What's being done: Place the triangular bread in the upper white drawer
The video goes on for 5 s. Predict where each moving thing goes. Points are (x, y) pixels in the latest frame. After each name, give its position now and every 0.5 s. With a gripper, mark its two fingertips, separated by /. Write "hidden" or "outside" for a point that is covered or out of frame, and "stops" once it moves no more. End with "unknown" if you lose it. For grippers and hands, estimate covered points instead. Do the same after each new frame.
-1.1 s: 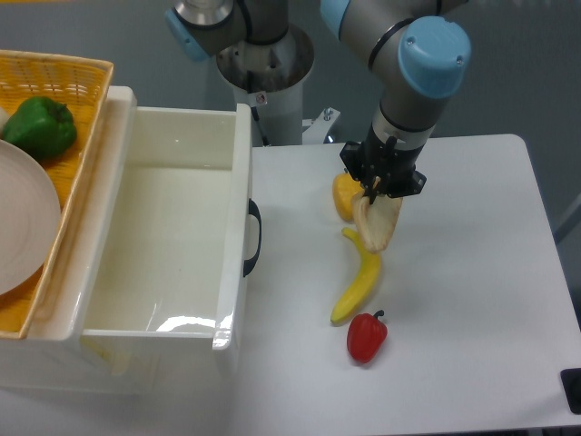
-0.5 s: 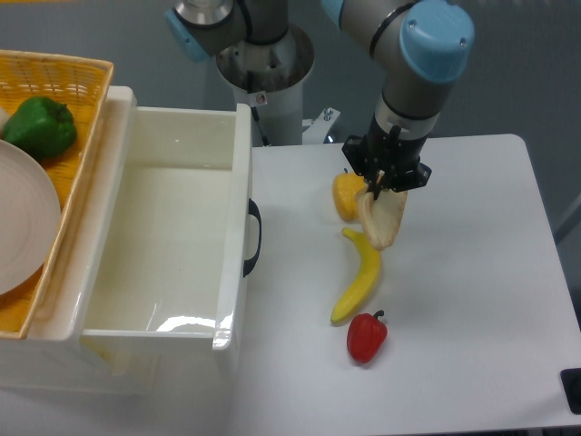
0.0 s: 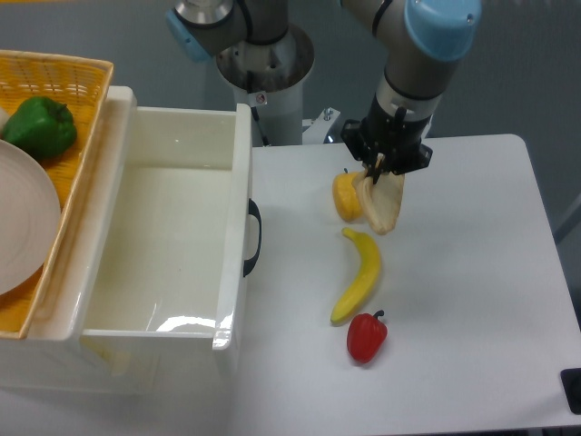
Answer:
triangular bread: (379, 199) (353, 185) (326, 171) (285, 170) (232, 178) (207, 187) (194, 193) (182, 192) (171, 190) (161, 187) (193, 169)
gripper: (371, 178)/(371, 178) (362, 161)/(362, 161) (327, 147)/(327, 147) (273, 143)/(273, 143) (218, 156)/(218, 156) (194, 164)/(194, 164) (188, 171)/(188, 171) (209, 187)/(152, 162) (210, 188)/(151, 163) (213, 189)/(154, 164) (226, 191)/(167, 168)

